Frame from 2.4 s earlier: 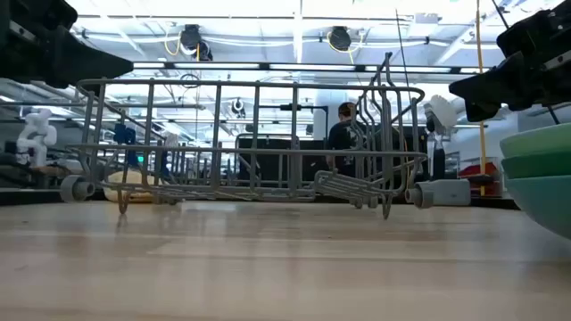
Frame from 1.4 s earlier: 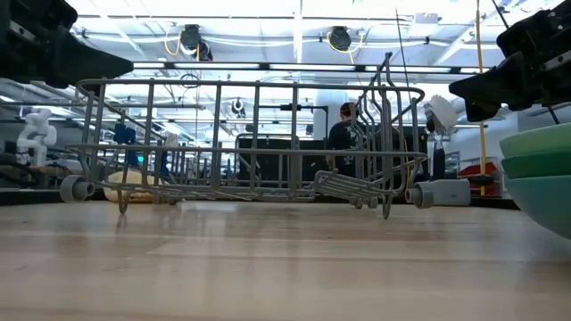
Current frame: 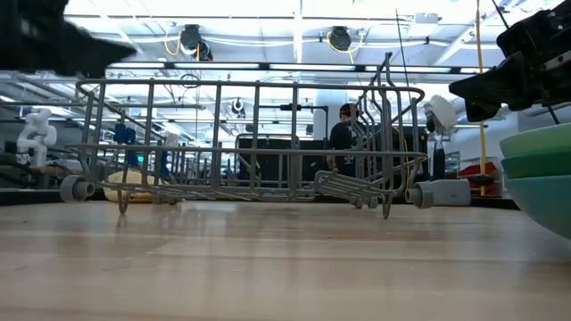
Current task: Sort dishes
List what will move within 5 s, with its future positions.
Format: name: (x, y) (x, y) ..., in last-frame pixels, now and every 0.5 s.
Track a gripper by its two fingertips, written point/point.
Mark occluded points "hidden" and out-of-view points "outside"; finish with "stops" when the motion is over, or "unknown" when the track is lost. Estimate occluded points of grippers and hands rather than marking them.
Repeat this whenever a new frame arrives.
light green bowl: (546, 147) (546, 147) (546, 147) (546, 147) (546, 147) (546, 154) (546, 159) stops
robot's left gripper: (138, 41)/(138, 41) outside outside outside outside outside outside outside outside outside outside
robot's right gripper: (449, 88)/(449, 88) (449, 88)/(449, 88) (449, 88)/(449, 88) (449, 88)/(449, 88) (449, 88)/(449, 88) (449, 87)/(449, 87) (449, 86)/(449, 86) (449, 85)/(449, 85) (449, 85)/(449, 85) (449, 51)/(449, 51) outside

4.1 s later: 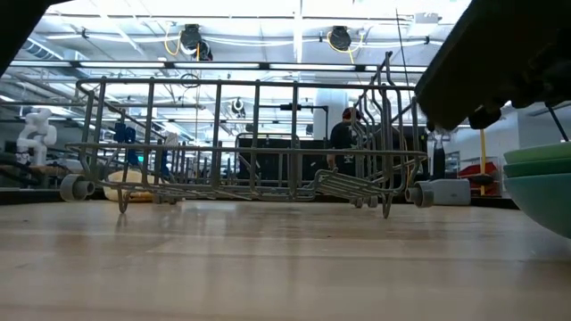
dark teal plate: hidden hidden hidden hidden hidden hidden hidden (275, 16) (277, 39) (291, 66) (295, 83)
robot's left gripper: outside outside outside outside outside outside outside outside outside outside (279, 21)/(279, 21)
robot's right gripper: (449, 85)/(449, 85) (454, 25)/(454, 25) outside outside outside outside outside outside outside stops

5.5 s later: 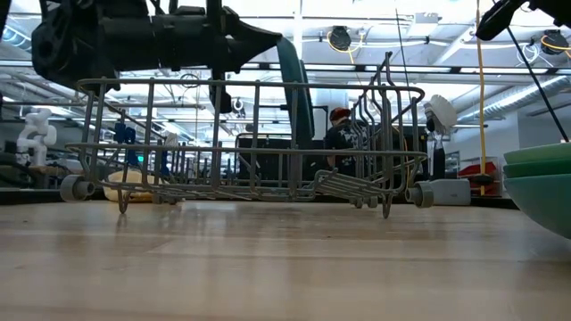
dark teal plate: (296, 101) (296, 100) (298, 96) (289, 97) (284, 116) (279, 127) stops
robot's left gripper: (281, 36)/(281, 36) (282, 44)/(282, 44) (285, 26)/(285, 26) (270, 29)/(270, 29) (276, 53)/(276, 51) (275, 72)/(281, 49) (269, 89)/(280, 59) (248, 82)/(259, 57) outside outside outside

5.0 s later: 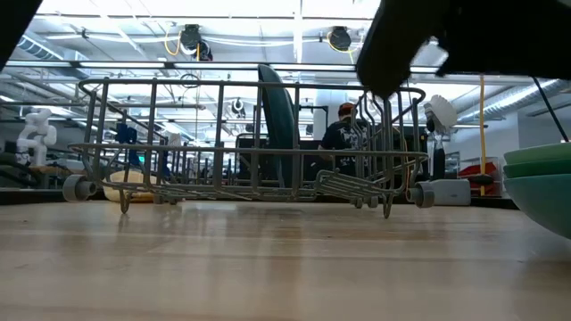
dark teal plate: (279, 127) (279, 127) (279, 127) (278, 127) (272, 128) (244, 146) (231, 155) (231, 155) (231, 155) (231, 155) (245, 143)
white plate: hidden hidden hidden (537, 15) hidden (237, 6) (221, 21) (193, 46) (180, 28) (168, 21) (170, 35)
robot's left gripper: outside outside outside outside outside outside (216, 13)/(217, 11) (213, 7)/(215, 6) outside outside outside
robot's right gripper: outside outside outside outside outside outside outside outside (301, 69)/(299, 71) (266, 128)/(265, 128) (292, 157)/(292, 156)

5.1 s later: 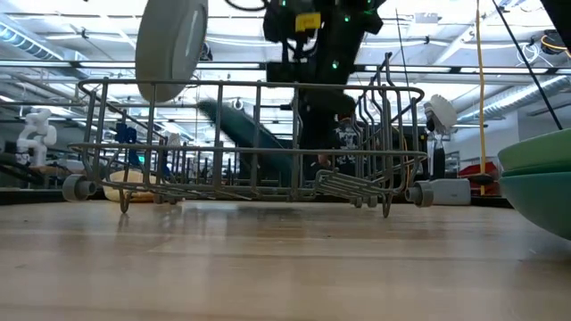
gray wire dish rack: (250, 144) (246, 144) (245, 145) (250, 145) (256, 145) (266, 145) (286, 146) (319, 146) (356, 145) (388, 144) (400, 145)
dark teal plate: (249, 140) (247, 141) (252, 136) (265, 132) (279, 127) (293, 124) (309, 125) (332, 125) (360, 124) (385, 124) (396, 125)
white plate: (171, 39) (178, 67) (201, 74) (221, 71) (240, 66) (258, 62) (278, 54) (300, 44) (323, 55) (346, 79) (365, 97)
robot's left gripper: outside (203, 30)/(204, 29) (227, 56)/(229, 55) (252, 30)/(254, 29) (262, 32)/(263, 31) (284, 20)/(285, 19) (307, 16)/(308, 15) outside (340, 35)/(341, 33) (354, 9)/(355, 7) (370, 35)/(371, 33)
robot's right gripper: (298, 162)/(297, 161) (294, 164)/(293, 162) (292, 163)/(291, 161) (292, 159)/(292, 158) (281, 95)/(279, 92) (282, 56)/(280, 54) (305, 55)/(300, 53) outside outside outside outside

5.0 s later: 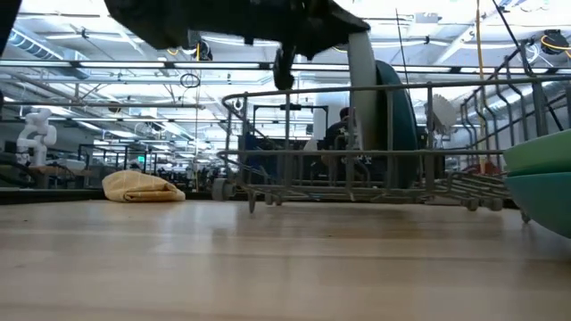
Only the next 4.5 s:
gray wire dish rack: (399, 144) (411, 145) (413, 147) (413, 146) (411, 145) (411, 145) (411, 145) (413, 146) (416, 146) (421, 146)
dark teal plate: (395, 125) (407, 126) (402, 127) (398, 131) (395, 135) (398, 133) (404, 130) (409, 128) (416, 128) (422, 128)
white plate: (364, 95) (385, 124) (383, 136) (378, 137) (372, 135) (373, 127) (380, 121) (386, 121) (389, 121) (405, 129)
robot's left gripper: (369, 30)/(370, 29) (381, 61)/(382, 59) (374, 91)/(375, 89) (366, 92)/(378, 70) (354, 85)/(379, 53) (363, 69)/(385, 43) (378, 56)/(400, 36) (385, 63)/(397, 50) (399, 67)/(404, 55) (404, 68)/(409, 59)

